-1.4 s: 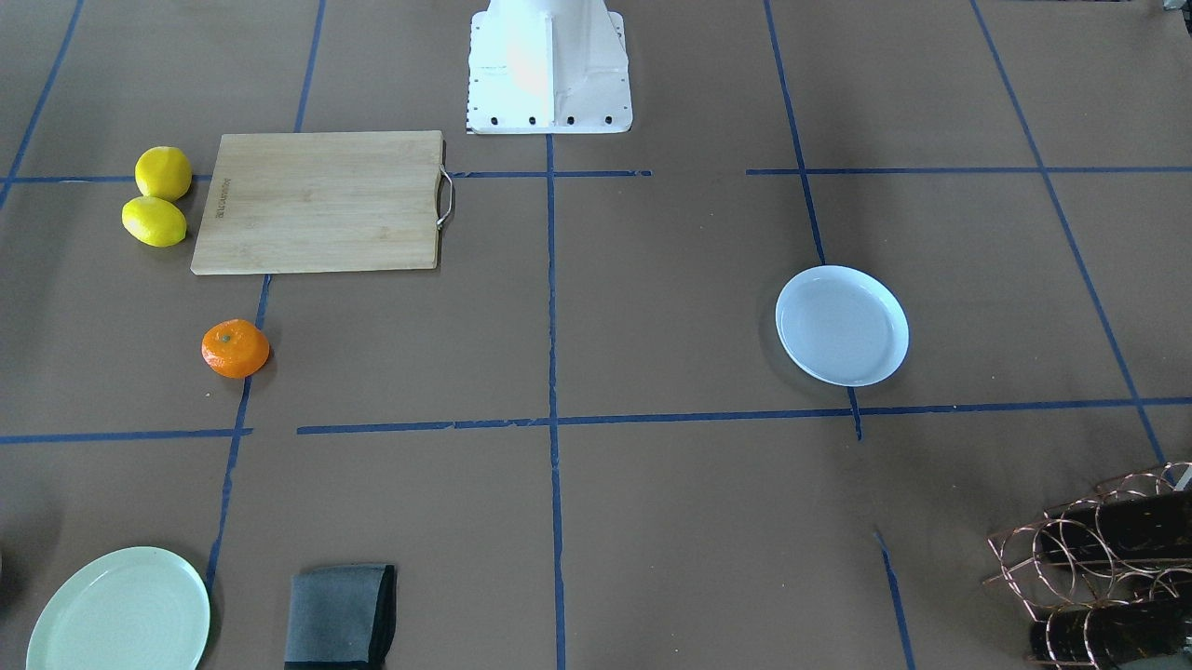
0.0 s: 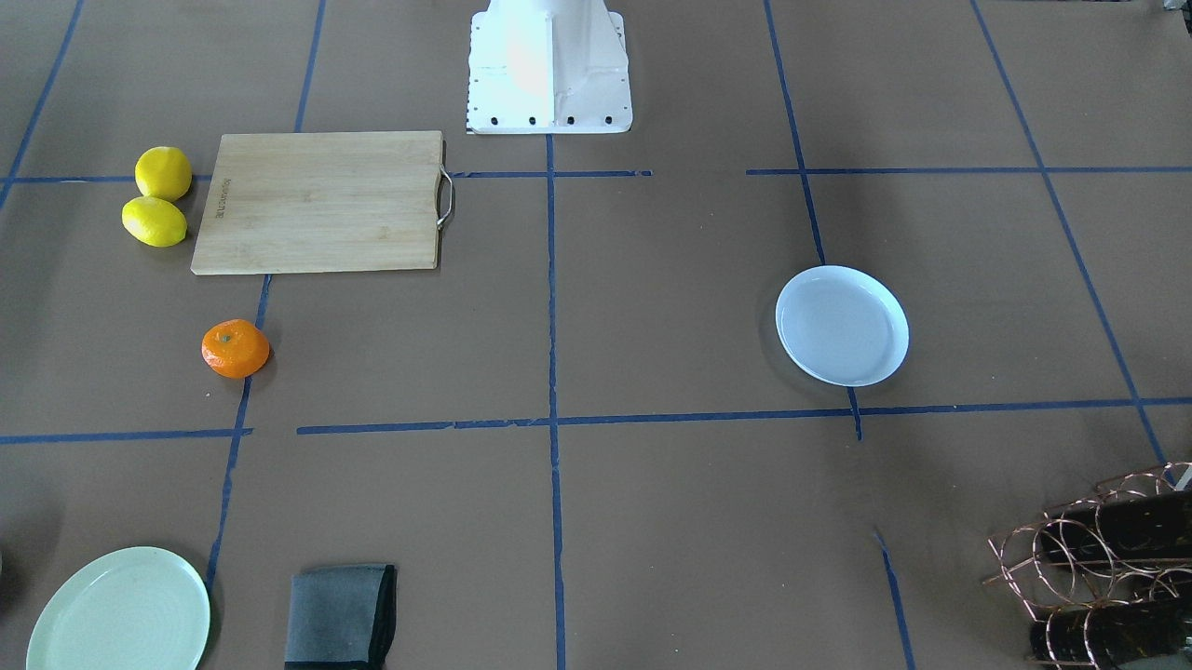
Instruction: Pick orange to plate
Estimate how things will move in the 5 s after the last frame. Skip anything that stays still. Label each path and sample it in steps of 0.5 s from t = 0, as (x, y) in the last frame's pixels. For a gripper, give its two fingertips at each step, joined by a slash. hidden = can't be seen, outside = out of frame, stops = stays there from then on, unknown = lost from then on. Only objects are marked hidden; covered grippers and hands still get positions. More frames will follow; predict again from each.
pale blue plate: (842, 326) (842, 326) (842, 326) (842, 326) (842, 326) (842, 326) (832, 326) (797, 329) (762, 331) (651, 329) (566, 329)
robot's left gripper: outside outside/(1128, 266) (1029, 312)/(964, 286) (951, 318)/(895, 308) (936, 324)/(892, 320) (921, 326)/(891, 323) (902, 326)/(887, 324) (876, 324)/(875, 324) (768, 350)/(767, 350) (649, 329)/(647, 329) (617, 330)/(615, 330)

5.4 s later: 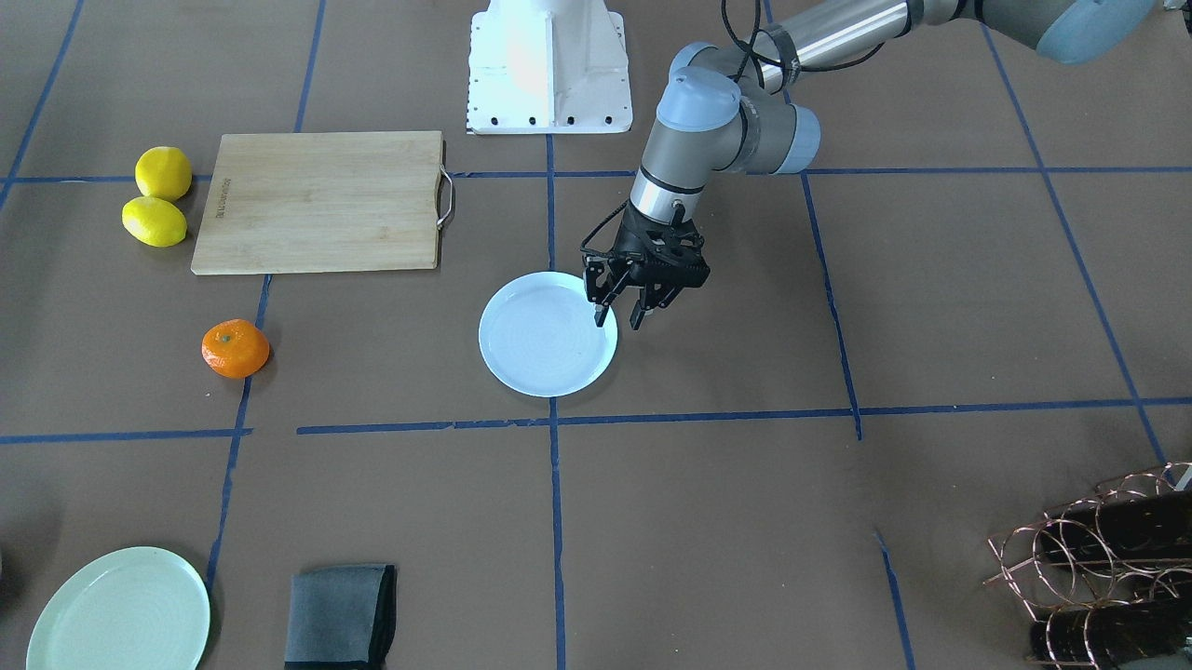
orange: (235, 348) (235, 348) (235, 348) (235, 348) (235, 348) (235, 348) (235, 348) (235, 348) (248, 348) (294, 346) (341, 345)
robot's left gripper: (628, 328)/(600, 325) (700, 312)/(634, 297) (932, 332)/(851, 302) (1167, 306)/(1081, 285) outside outside stops
robot's right gripper: outside outside outside (5, 322)/outside (100, 325)/(13, 348) (164, 310)/(78, 331) (235, 337)/(158, 353) (267, 351)/(195, 367) (263, 356)/(191, 370) (272, 356)/(212, 369) (336, 353)/(280, 364)

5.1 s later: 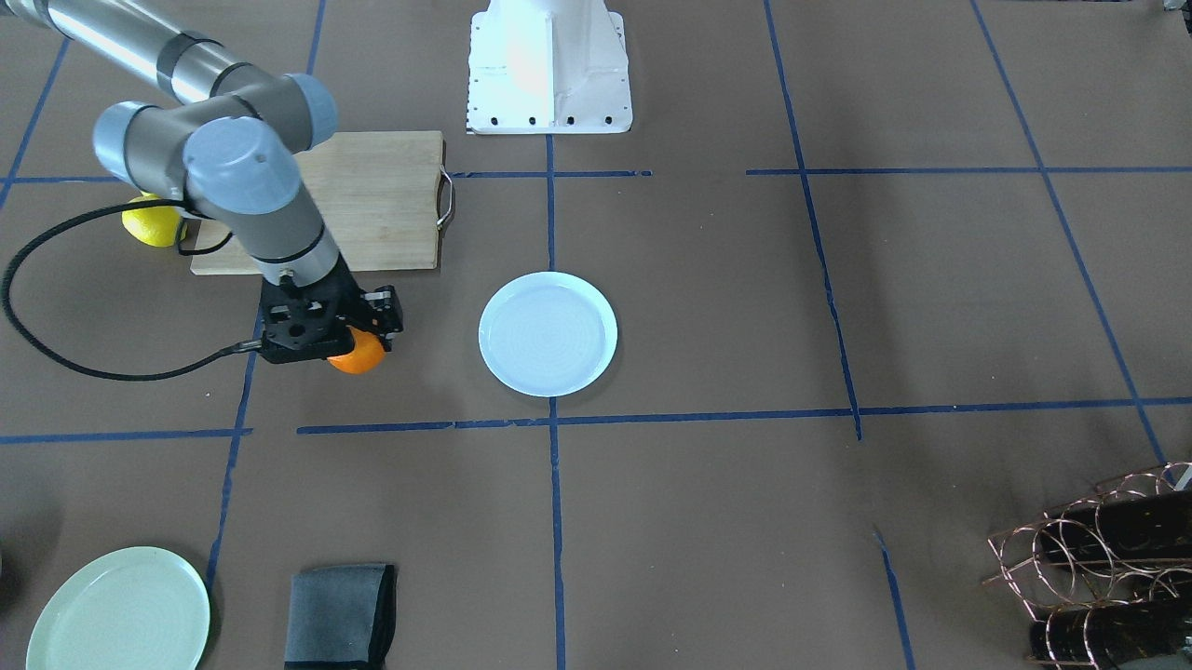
orange: (354, 344) (451, 341) (515, 336) (551, 333) stops
robot's right gripper: (385, 351)/(328, 359) (552, 351)/(497, 351) (582, 343)/(530, 341) (579, 349)/(513, 347) (462, 373)/(384, 380) (173, 372)/(82, 399) outside outside outside outside outside

